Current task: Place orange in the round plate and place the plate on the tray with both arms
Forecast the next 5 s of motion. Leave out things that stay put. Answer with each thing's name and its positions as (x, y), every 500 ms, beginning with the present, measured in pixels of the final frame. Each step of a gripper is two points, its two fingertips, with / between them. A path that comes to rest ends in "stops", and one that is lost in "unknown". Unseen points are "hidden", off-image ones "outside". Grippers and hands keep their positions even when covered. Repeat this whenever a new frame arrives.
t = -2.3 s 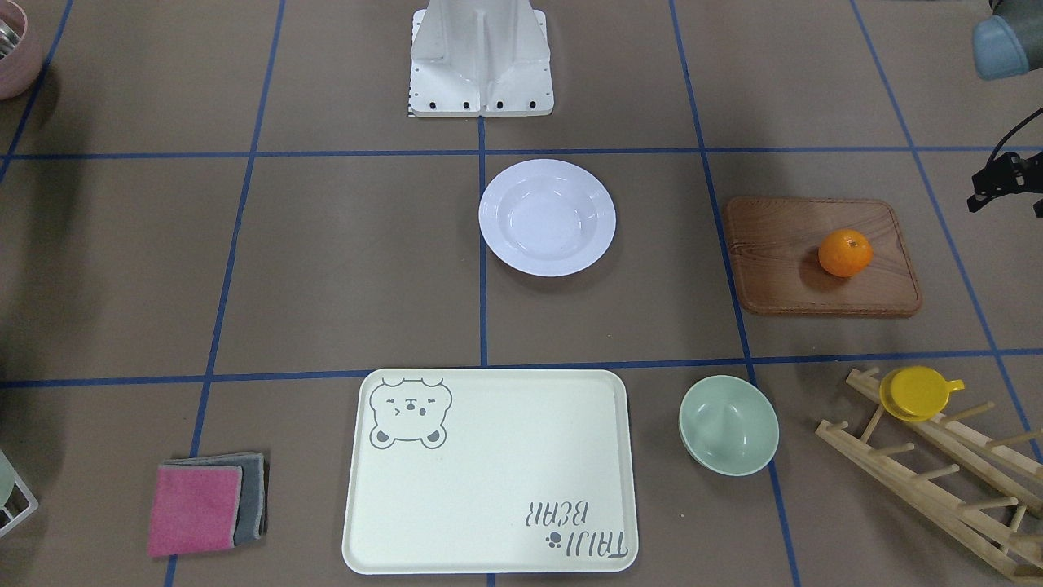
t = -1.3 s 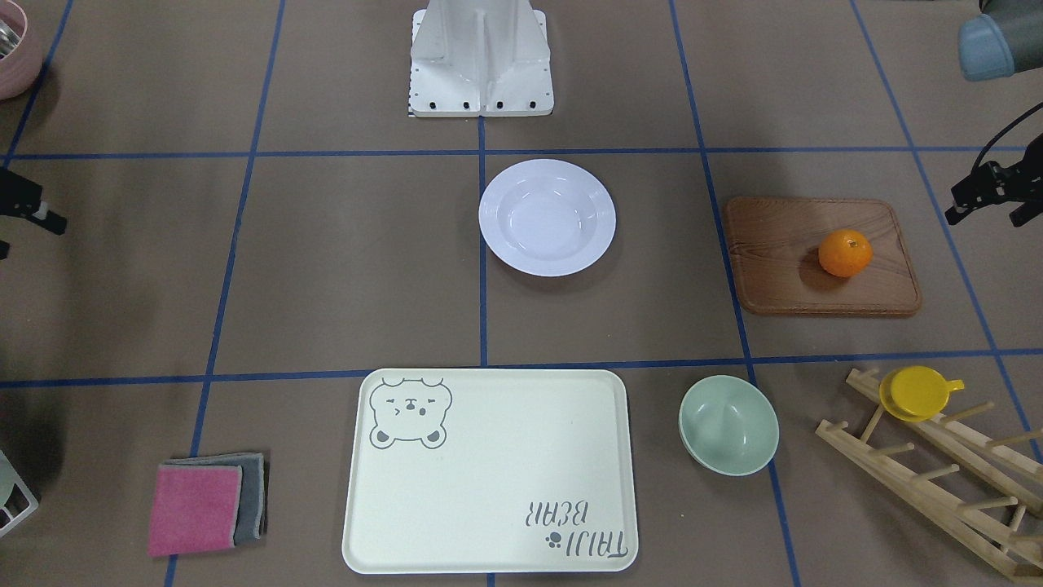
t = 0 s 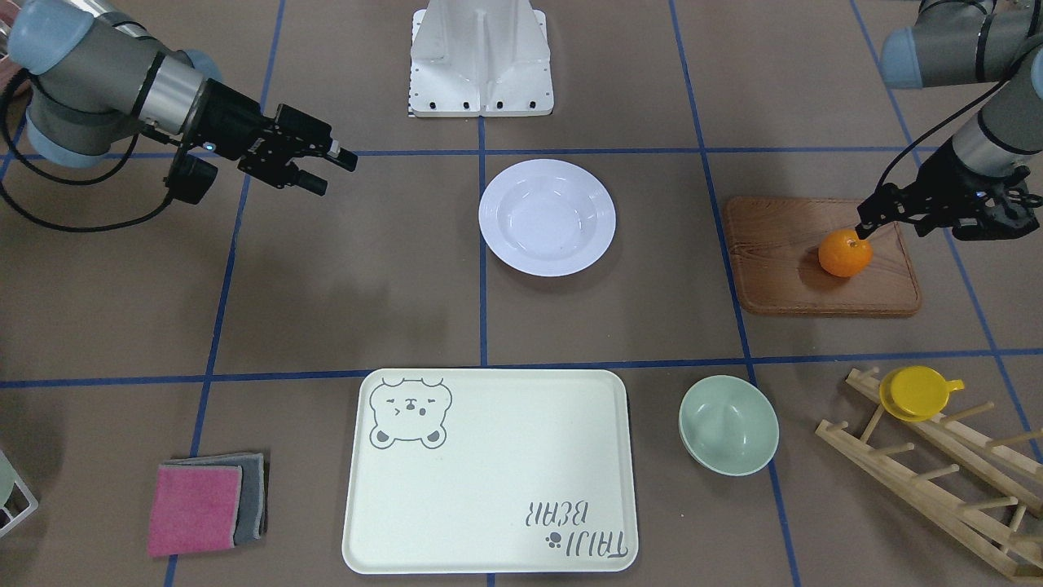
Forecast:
orange: (844, 253) (844, 253) (844, 253) (844, 253) (844, 253) (795, 261) (710, 250) (613, 223) (555, 210) (526, 207) (521, 207)
robot's left gripper: (910, 239)/(855, 241) (892, 250)/(841, 252) (882, 250)/(832, 253) (872, 251)/(823, 254) (861, 257)/(817, 259) (825, 268)/(785, 271) (705, 251)/(664, 259) (613, 221)/(572, 229) (587, 204)/(546, 211) (591, 197)/(541, 205) (603, 189)/(552, 195)
robot's right gripper: (384, 155)/(358, 179) (401, 147)/(375, 172) (406, 146)/(379, 171) (406, 145)/(379, 170) (407, 146)/(381, 172) (447, 139)/(422, 166) (461, 167)/(433, 190) (481, 191)/(452, 211) (484, 196)/(454, 215) (491, 201)/(461, 219) (499, 200)/(468, 218)

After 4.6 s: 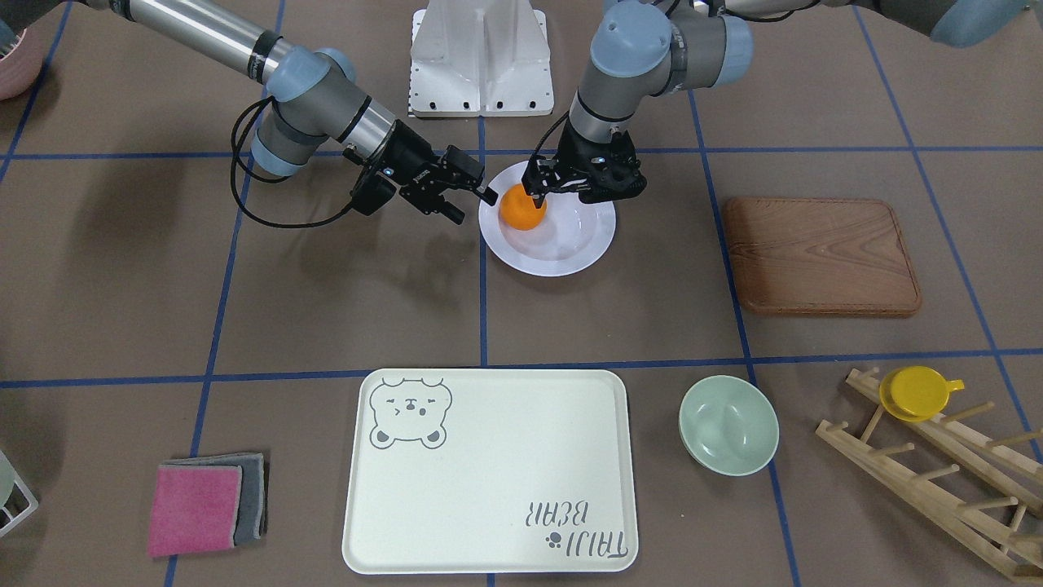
orange: (521, 207) (521, 207) (521, 207) (527, 208) (569, 217) (593, 251) (593, 321) (547, 442) (543, 464) (538, 482) (529, 479)
white round plate: (548, 217) (548, 217) (548, 217) (549, 216) (563, 212) (573, 236) (580, 295) (545, 408) (529, 435) (515, 458) (512, 455)
robot's left gripper: (592, 196)/(542, 203) (605, 189)/(554, 194) (621, 184)/(569, 189) (624, 186)/(573, 191) (631, 187)/(579, 191) (677, 178)/(623, 178) (791, 188)/(733, 181) (860, 209)/(799, 200) (874, 217)/(811, 208) (876, 218)/(814, 209) (883, 220)/(820, 211)
robot's right gripper: (493, 201)/(462, 219) (499, 200)/(469, 218) (507, 202)/(477, 219) (513, 200)/(492, 213) (514, 196)/(513, 197) (522, 194)/(521, 195) (524, 236)/(524, 237) (483, 362)/(482, 362) (476, 401)/(475, 401) (478, 396)/(476, 395) (482, 380)/(458, 375)

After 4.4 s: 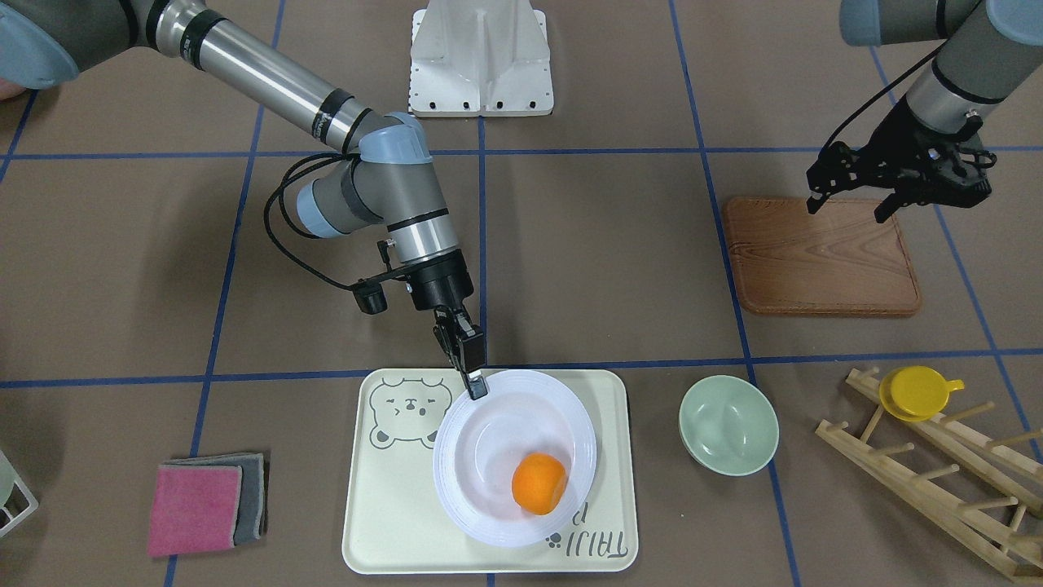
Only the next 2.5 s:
orange: (539, 483) (530, 479) (521, 476) (513, 472) (512, 467) (510, 462)
robot's left gripper: (876, 218)/(813, 209) (882, 219)/(819, 210) (892, 225)/(829, 215) (934, 239)/(868, 227) (1024, 241)/(954, 225) outside/(991, 223)
robot's right gripper: (478, 397)/(477, 396) (483, 386)/(465, 380) (437, 332)/(381, 330) (310, 312)/(240, 313) (190, 322)/(112, 321) outside

